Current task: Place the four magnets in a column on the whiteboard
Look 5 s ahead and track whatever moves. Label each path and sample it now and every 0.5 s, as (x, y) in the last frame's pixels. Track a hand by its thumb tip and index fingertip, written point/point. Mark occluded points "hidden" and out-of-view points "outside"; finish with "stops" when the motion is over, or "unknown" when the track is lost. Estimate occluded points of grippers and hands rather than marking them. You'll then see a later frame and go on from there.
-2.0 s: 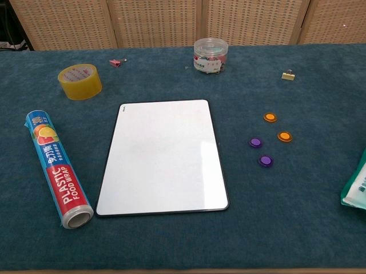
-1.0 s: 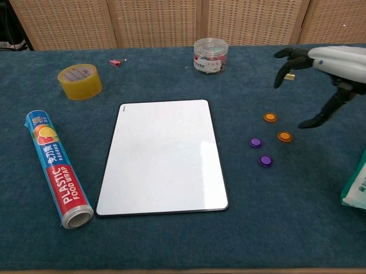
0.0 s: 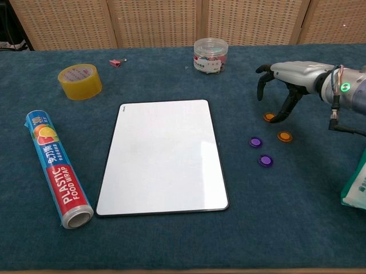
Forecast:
orange round magnet: (270, 118) (270, 118) (270, 118) (270, 118) (264, 114) (251, 107) (214, 107) (188, 118) (184, 124) stops
five-fingered robot hand: (271, 122)/(260, 100) (270, 120)/(261, 103) (274, 123)/(266, 108) (274, 123)/(268, 109) (268, 119)/(264, 108) (257, 113)/(253, 102) (220, 113)/(216, 102) (193, 124)/(190, 113) (193, 125)/(186, 114) (238, 118)/(224, 103) (277, 132)/(259, 115)

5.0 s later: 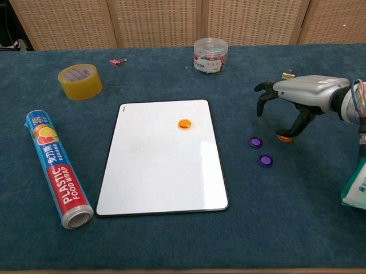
orange round magnet: (285, 136) (285, 136) (285, 136) (285, 136) (285, 136) (272, 133) (240, 128) (194, 128) (191, 134) (189, 138) (186, 141)
five-fingered robot hand: (277, 132)/(259, 115) (285, 145)/(266, 122) (290, 147)/(277, 130) (287, 145)/(277, 130) (285, 144)/(277, 132) (272, 141)/(265, 130) (240, 135)/(234, 124) (194, 136)/(187, 124) (190, 142)/(184, 131) (188, 144)/(182, 134) (187, 141)/(179, 132)

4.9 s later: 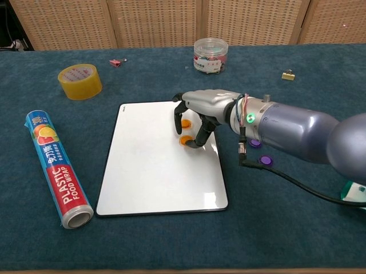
purple round magnet: (256, 143) (256, 143) (256, 143) (256, 143) (256, 143) (256, 143) (256, 143) (248, 137) (203, 147) (184, 154) (184, 159)
five-fingered robot hand: (187, 143)/(180, 133) (185, 135)/(176, 126) (235, 147)/(215, 118) (248, 149)/(234, 128) (257, 151)/(248, 134) (259, 151)/(253, 137) (259, 151)/(254, 138) (250, 145)/(245, 133) (206, 155)/(201, 140) (187, 162)/(181, 147) (188, 167)/(181, 152)

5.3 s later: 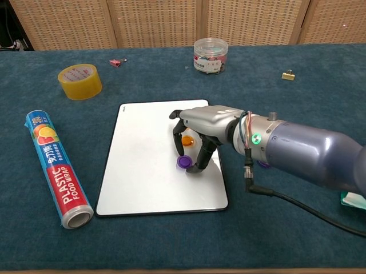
purple round magnet: (265, 161) (265, 161) (265, 161) (265, 161) (265, 161) (265, 161) (266, 161) (264, 161) (236, 160) (193, 167) (183, 176)
five-fingered robot hand: (188, 170)/(182, 155) (204, 161)/(190, 143) (233, 155)/(215, 136) (258, 162)/(241, 143) (263, 168)/(248, 149) (266, 169)/(254, 153) (267, 171)/(258, 156) (264, 169)/(257, 156) (237, 169)/(229, 155) (194, 177)/(186, 162) (184, 186)/(176, 172)

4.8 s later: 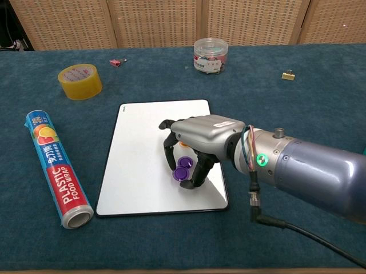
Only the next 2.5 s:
purple round magnet: (181, 174) (186, 179) (190, 183) stops
five-fingered robot hand: (181, 184)/(174, 169) (187, 190)/(179, 175) (191, 193)/(183, 178) (191, 193)/(180, 178) (208, 170)/(186, 131) (240, 144)/(204, 71)

